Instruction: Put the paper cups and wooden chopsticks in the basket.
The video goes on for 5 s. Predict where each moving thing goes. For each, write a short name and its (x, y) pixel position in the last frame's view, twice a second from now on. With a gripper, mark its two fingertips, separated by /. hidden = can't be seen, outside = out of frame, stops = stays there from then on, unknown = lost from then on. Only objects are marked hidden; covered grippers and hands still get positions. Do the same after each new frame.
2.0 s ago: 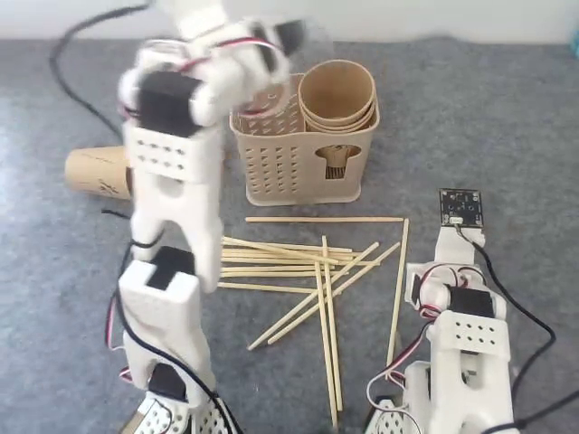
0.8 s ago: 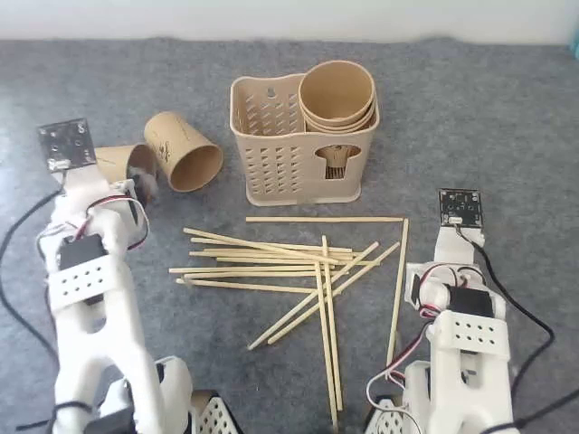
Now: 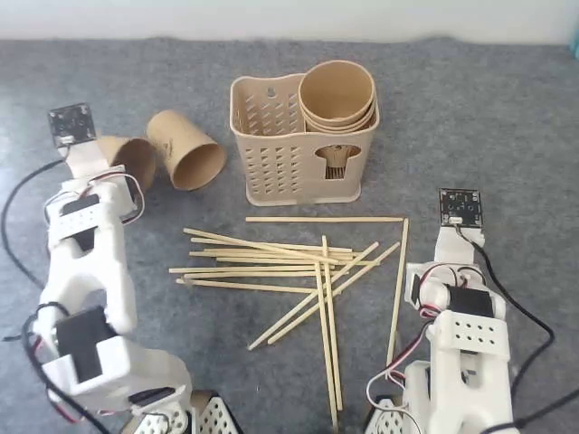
brown paper cup: (113, 165) (110, 161) (117, 145) (195, 65) (247, 77) (298, 88) (336, 97) stops
left gripper: (128, 179)/(119, 181) (105, 167)/(98, 170) (103, 141)/(95, 145) (176, 88)/(168, 92) (237, 84)/(219, 86) (297, 79)/(270, 81) (305, 85)/(270, 87) (194, 143)/(161, 148) (108, 228)/(82, 230) (58, 273)/(36, 271) outside
right gripper: (432, 282)/(443, 283) (432, 282)/(443, 283) (432, 282)/(443, 283) (432, 282)/(443, 283) (432, 282)/(443, 283) (432, 282)/(443, 283) (432, 282)/(443, 283) (427, 285)/(438, 285) (387, 299)/(398, 296) (320, 291)/(332, 281) (269, 251)/(282, 237)

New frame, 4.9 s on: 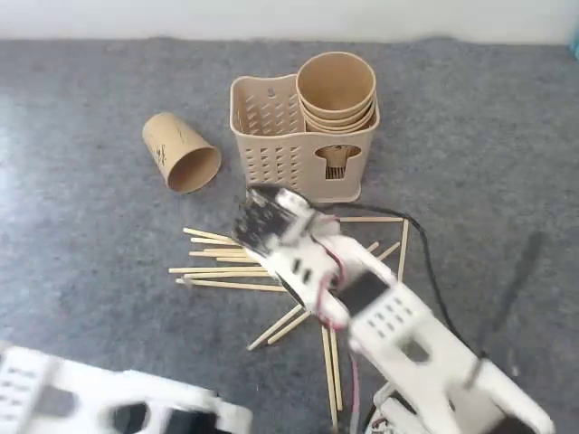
brown paper cup: (182, 153) (182, 153) (182, 153) (182, 153) (178, 149) (175, 146) (171, 142) stops
right gripper: (276, 258)/(289, 244) (251, 233)/(262, 217) (226, 208)/(234, 190) (201, 184)/(206, 163) (195, 184)/(200, 163) (189, 185)/(194, 163) (184, 185)/(187, 163) (195, 182)/(193, 160) (201, 181)/(196, 160) (201, 199)/(199, 175) (262, 236)/(269, 211)

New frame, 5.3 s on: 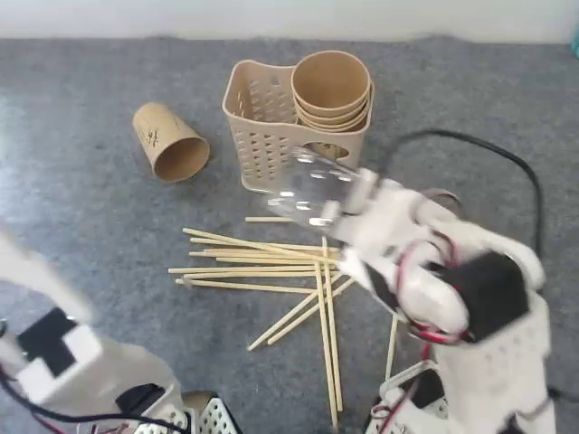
brown paper cup: (171, 142) (171, 142) (171, 142) (171, 142) (164, 141) (169, 120) (204, 54) (288, 32) (305, 56) (323, 81) (330, 90)
left gripper: outside (165, 163)/(133, 167) (182, 167)/(148, 168) (175, 166)/(150, 168) (162, 152)/(148, 155) (160, 125)/(153, 129) (187, 77)/(180, 81) (265, 48)/(256, 52) (287, 60)/(271, 62) (310, 73)/(285, 72) (232, 89)/(183, 92)
right gripper: (346, 258)/(358, 237) (395, 271)/(413, 259) (417, 272)/(435, 268) (420, 271)/(438, 269) (420, 271)/(438, 269) (420, 271)/(438, 270) (419, 273)/(437, 271) (417, 274)/(435, 272) (417, 274)/(435, 272) (417, 274)/(435, 272) (394, 278)/(413, 273)

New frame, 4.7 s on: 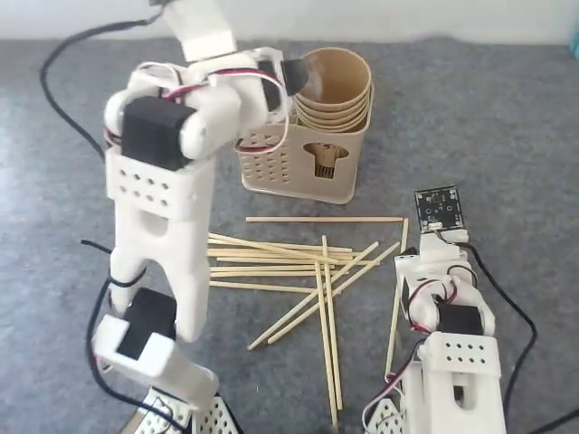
wooden chopstick: (397, 297) (397, 297) (397, 297) (397, 297) (396, 297) (394, 297) (412, 272) (441, 230) (471, 188) (417, 78) hidden
left gripper: (318, 78)/(291, 76) (180, 106)/(118, 113) (165, 212)/(125, 220) (174, 239)/(147, 244) stops
right gripper: (417, 274)/(435, 272) (378, 279)/(398, 273) (371, 269)/(395, 263) (385, 257)/(410, 254) (392, 249)/(413, 248) (395, 247)/(407, 246) (412, 225)/(421, 225) (440, 190)/(450, 190) (468, 156)/(480, 156) (409, 59)/(424, 58) (320, 23)/(339, 21)

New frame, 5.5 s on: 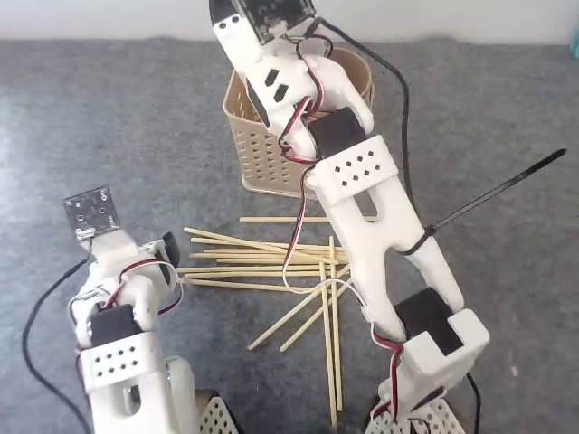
wooden chopstick: (336, 324) (336, 324) (336, 324) (336, 324) (336, 324) (336, 324) (336, 324) (335, 327) (366, 290) (404, 242) (418, 150)
wooden chopstick: (327, 344) (327, 344) (327, 344) (327, 344) (327, 344) (327, 344) (329, 344) (334, 347) (363, 307) (397, 255) (405, 156)
right gripper: (226, 2)/(249, 0) (253, 2)/(285, 0) (339, 146)/(371, 137) (336, 210)/(364, 200) (332, 273)/(356, 262) (317, 297)/(342, 284) (317, 297)/(338, 285) (318, 293)/(330, 287) (354, 253)/(365, 251) (399, 204)/(413, 204) (419, 125)/(437, 128)

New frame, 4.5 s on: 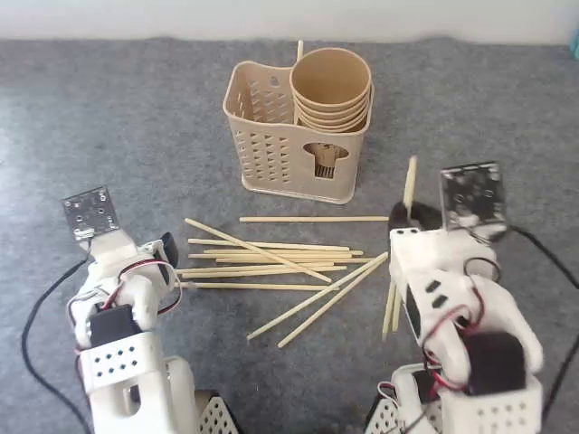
wooden chopstick: (297, 98) (297, 98) (297, 98) hidden hidden hidden (292, 129) stops
wooden chopstick: (404, 242) (418, 150) (326, 57) hidden hidden hidden (290, 99) stops
wooden chopstick: (397, 255) (405, 156) (319, 60) hidden hidden hidden (291, 102) stops
left gripper: (174, 238)/(147, 243) (174, 238)/(147, 243) (174, 238)/(147, 243) (173, 236)/(147, 241) (177, 237)/(151, 242) (182, 240)/(156, 244) (192, 246)/(166, 246) (219, 264)/(196, 248) (247, 281)/(226, 250) (256, 279)/(243, 248) (259, 278)/(252, 248)
right gripper: (399, 204)/(413, 204) (419, 125)/(437, 128) (332, 25)/(353, 28) (264, 1)/(280, 1) (300, 51)/(316, 51) (359, 114)/(375, 114) (409, 176)/(427, 176) (429, 234)/(444, 236) (450, 291)/(461, 295) stops

